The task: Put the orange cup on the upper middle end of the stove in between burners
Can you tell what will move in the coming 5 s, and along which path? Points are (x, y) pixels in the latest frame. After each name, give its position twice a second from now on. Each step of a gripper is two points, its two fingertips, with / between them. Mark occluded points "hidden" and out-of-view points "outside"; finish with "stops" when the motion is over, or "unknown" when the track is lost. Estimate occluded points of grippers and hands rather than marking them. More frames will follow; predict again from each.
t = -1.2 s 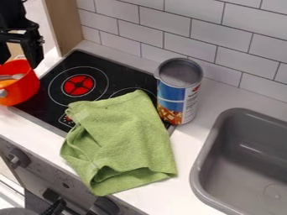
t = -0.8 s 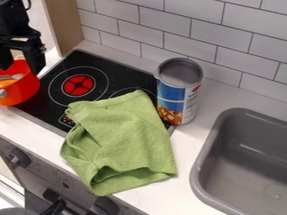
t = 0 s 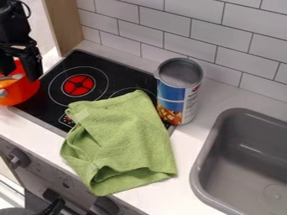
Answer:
orange pot with grey handles: (14, 82) (14, 82) (14, 83) (16, 83) (20, 83) (26, 80) (45, 73) (61, 72) (87, 67) (104, 63) (119, 59)
grey utensil: (2, 77) (2, 77) (3, 78) (5, 77) (8, 75) (14, 72) (30, 63) (45, 59) (73, 53) (92, 48) (109, 44)
orange toy food: (6, 85) (6, 85) (7, 85) (9, 85) (13, 86) (19, 84) (37, 77) (51, 74) (78, 69) (96, 62) (112, 57)
black robot gripper: (7, 75)/(33, 81) (13, 80)/(39, 85) (16, 81)/(45, 94) (21, 83)/(45, 98) (28, 88)/(41, 100) (37, 92)/(41, 101) (55, 88)/(57, 97) (72, 88)/(72, 98) (96, 83)/(93, 94) (108, 77)/(104, 89) (119, 73)/(115, 84)

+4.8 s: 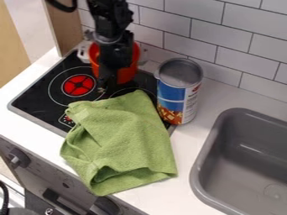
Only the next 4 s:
orange pot with grey handles: (113, 60) (128, 57) (132, 56) (131, 57) (130, 59) (130, 59) (119, 63) (115, 64) (115, 64)
grey utensil: (103, 45) (118, 43) (123, 43) (123, 45) (123, 47) (123, 47) (113, 50) (110, 53) (110, 53)
orange toy food: (106, 58) (120, 55) (125, 55) (124, 56) (124, 57) (124, 57) (113, 61) (110, 63) (110, 63)
black robot gripper: (115, 74)/(110, 85) (126, 71)/(121, 83) (129, 70)/(124, 83) (130, 66)/(123, 81) (130, 61)/(122, 79) (126, 60)/(114, 81) (111, 67)/(95, 88) (103, 59)/(92, 83) (93, 52)/(83, 76)

